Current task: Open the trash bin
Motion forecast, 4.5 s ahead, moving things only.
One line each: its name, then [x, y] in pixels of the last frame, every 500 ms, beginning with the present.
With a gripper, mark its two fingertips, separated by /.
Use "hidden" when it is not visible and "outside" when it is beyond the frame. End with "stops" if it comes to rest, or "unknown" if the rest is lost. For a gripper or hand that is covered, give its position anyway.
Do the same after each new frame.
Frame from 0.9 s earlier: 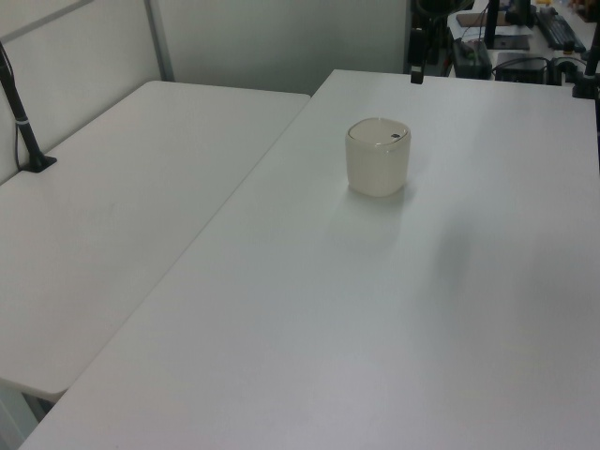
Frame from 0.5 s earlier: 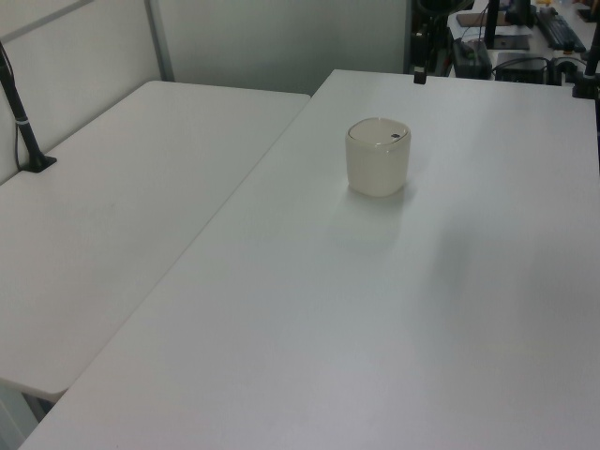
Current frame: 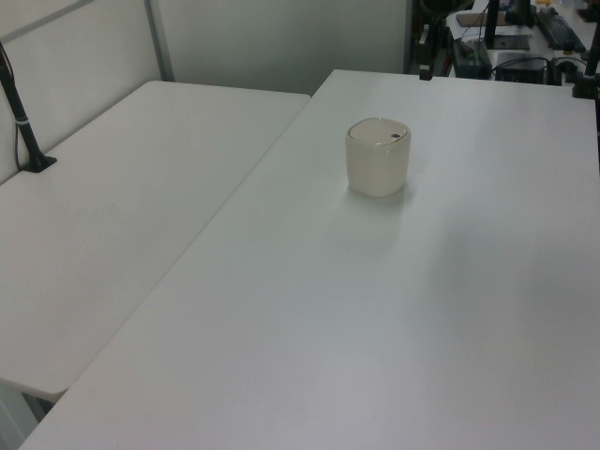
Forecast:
cream trash bin lid: [378, 131] [378, 131] [378, 131] [378, 131] [378, 131] [378, 130] [376, 128] [362, 107] stops
gripper: [426, 79]/[425, 79] [426, 82]/[426, 83] [400, 103]/[400, 103] [390, 128]/[390, 128] [389, 134]/[389, 134] [389, 133]/[389, 134] [399, 105]/[399, 105] [421, 79]/[421, 79] [436, 72]/[435, 74] [440, 63]/[432, 77]

